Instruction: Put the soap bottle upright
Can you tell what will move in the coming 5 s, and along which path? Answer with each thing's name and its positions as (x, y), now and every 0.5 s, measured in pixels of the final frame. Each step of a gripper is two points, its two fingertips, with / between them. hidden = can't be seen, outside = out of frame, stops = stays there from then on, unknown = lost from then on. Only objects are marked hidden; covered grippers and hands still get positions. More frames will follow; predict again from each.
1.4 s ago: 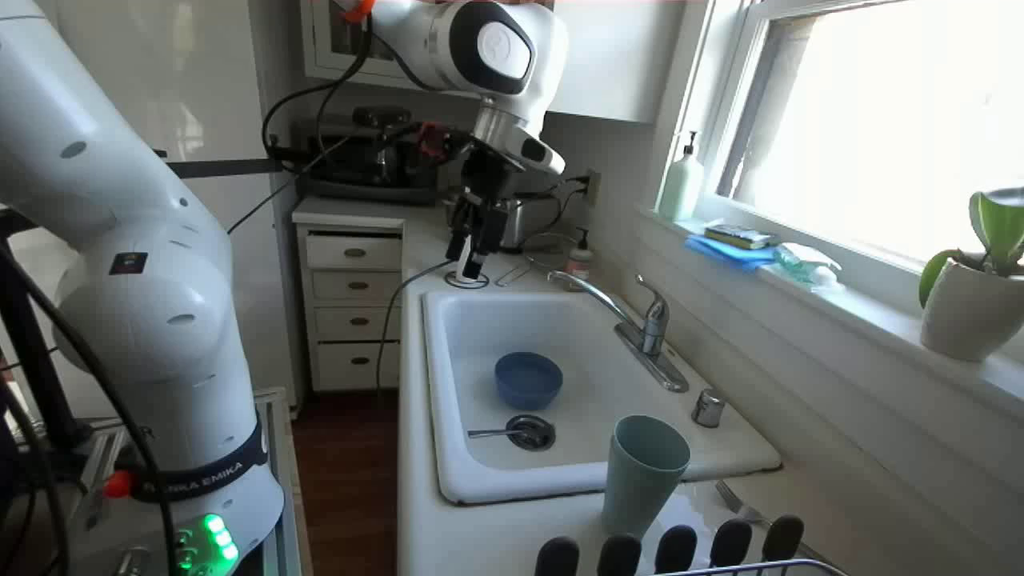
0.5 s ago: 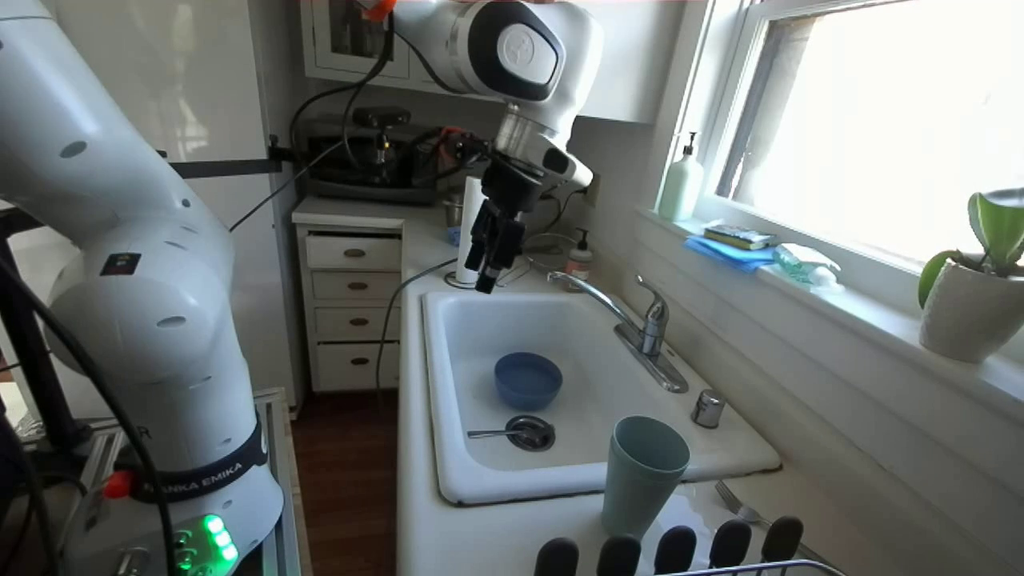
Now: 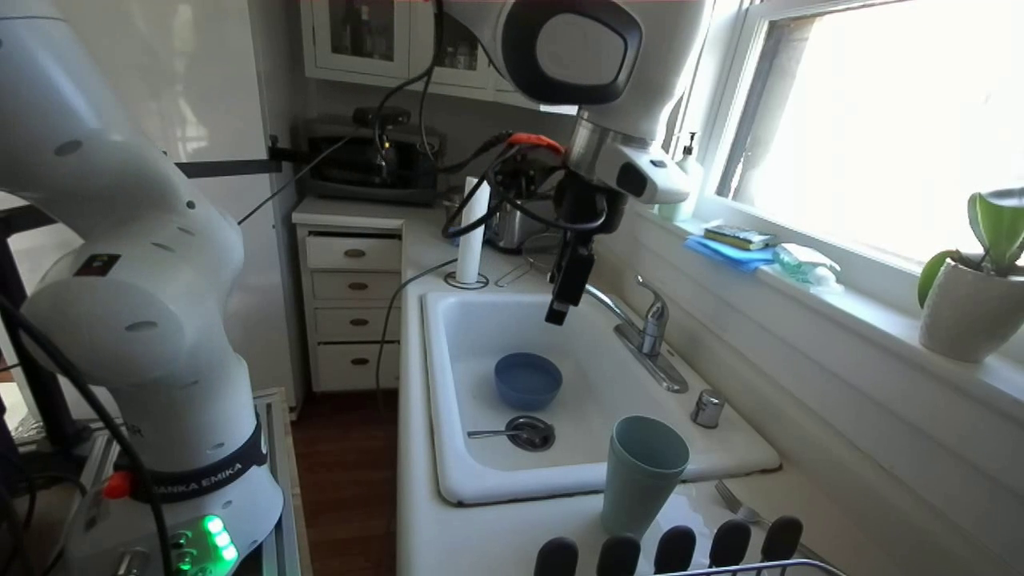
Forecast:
gripper: (554, 322)/(556, 287) (562, 327)/(566, 291) (640, 337)/(649, 298) (739, 323)/(741, 283) (733, 310)/(740, 272) (760, 318)/(763, 280) (795, 314)/(790, 275) (815, 317)/(805, 279) (818, 318)/(808, 284) (823, 316)/(813, 287) (821, 312)/(813, 292)

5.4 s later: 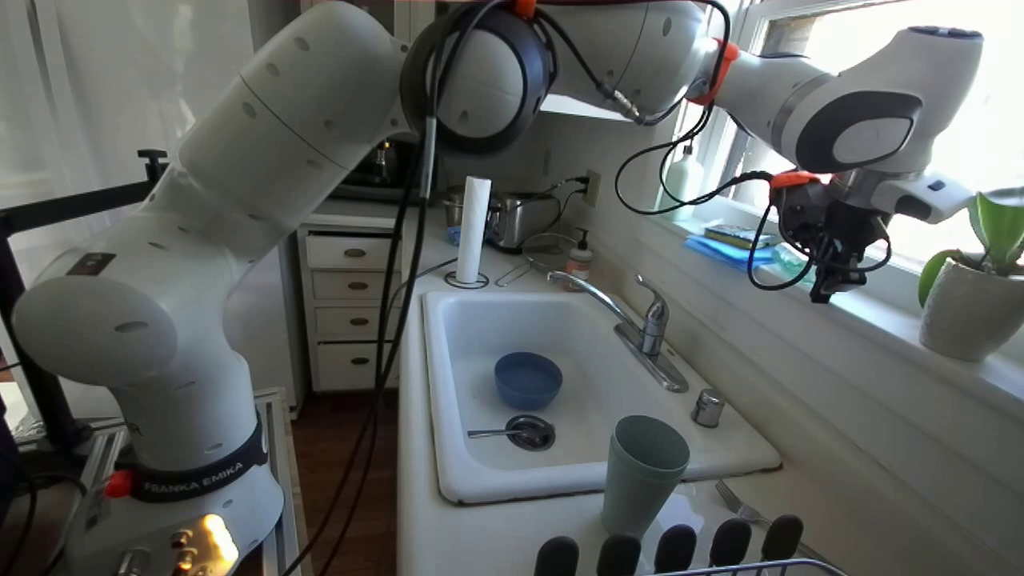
clear bottle of green soap: (808, 266) (809, 265) (827, 261) (823, 252) (832, 246) (841, 240) (850, 235) (853, 237) (845, 245) stops
gripper: (817, 304)/(816, 300) (818, 303)/(817, 301) (852, 285)/(851, 283) (862, 263)/(860, 262) (877, 259)/(874, 258) (913, 203)/(909, 204) (933, 182)/(929, 184) (938, 182)/(934, 185) (926, 186)/(922, 189) (917, 175)/(914, 178) (915, 175)/(912, 179)

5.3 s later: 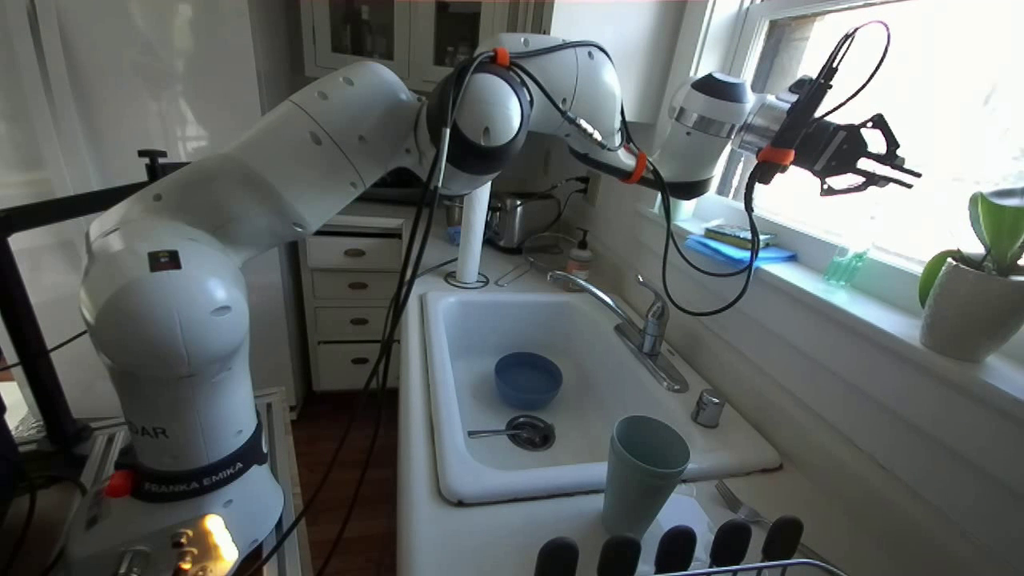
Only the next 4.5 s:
gripper: (915, 173)/(909, 180) (931, 147)/(902, 187) (937, 133)/(894, 194) (941, 136)/(896, 198) (935, 138)/(889, 199) (929, 163)/(877, 221) (906, 181)/(850, 233) (899, 166)/(836, 210) (920, 143)/(851, 178) (907, 153)/(843, 167)

